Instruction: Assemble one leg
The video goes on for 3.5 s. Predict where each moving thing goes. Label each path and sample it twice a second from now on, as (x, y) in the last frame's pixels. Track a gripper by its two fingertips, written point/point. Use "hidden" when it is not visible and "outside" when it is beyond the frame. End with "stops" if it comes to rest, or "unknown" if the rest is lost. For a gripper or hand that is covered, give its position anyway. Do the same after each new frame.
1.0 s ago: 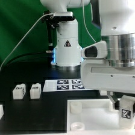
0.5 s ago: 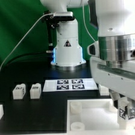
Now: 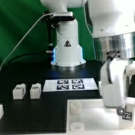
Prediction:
white table leg with tags: (127, 113) (128, 113) (127, 113) (127, 113) (127, 113) (126, 113) (126, 113) (124, 113)
gripper: (124, 107)/(122, 113) (126, 106)/(123, 112) (125, 104)/outside (117, 105)/outside (119, 107)/outside (122, 107)/(131, 112) (128, 106)/(127, 113) (127, 104)/(124, 114)

